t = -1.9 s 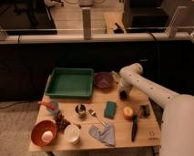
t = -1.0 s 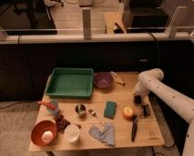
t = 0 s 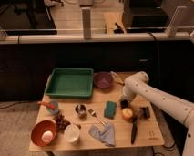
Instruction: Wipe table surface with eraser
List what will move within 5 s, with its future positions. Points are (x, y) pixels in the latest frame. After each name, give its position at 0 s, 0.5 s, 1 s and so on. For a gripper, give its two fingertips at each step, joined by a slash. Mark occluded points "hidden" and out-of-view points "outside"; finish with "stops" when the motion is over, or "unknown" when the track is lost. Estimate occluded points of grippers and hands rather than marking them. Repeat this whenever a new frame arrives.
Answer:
black eraser: (124, 104) (124, 99) (123, 95) (136, 94) (139, 100) (132, 102) (126, 105) (124, 102) (126, 98) (131, 95) (137, 100)
robot's right gripper: (122, 101)/(120, 101) (117, 96)/(116, 96) (121, 92)/(120, 92) (134, 91)/(132, 90) (137, 97)/(135, 97) (134, 101)/(133, 101) (122, 103)/(121, 103) (120, 97)/(119, 97) (121, 94)/(120, 94) (129, 92)/(128, 92) (135, 97)/(134, 97)

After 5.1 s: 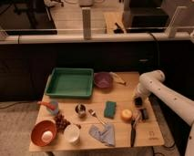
black eraser: (138, 101) (135, 105) (128, 107) (125, 103) (123, 99) (126, 97) (135, 96) (136, 99) stops
robot's right gripper: (136, 98)/(135, 98) (132, 102)/(131, 102) (124, 104)/(123, 104) (119, 103)/(118, 103) (118, 98)/(117, 98) (123, 93)/(122, 93) (132, 93)/(131, 93) (133, 97)/(132, 97) stops

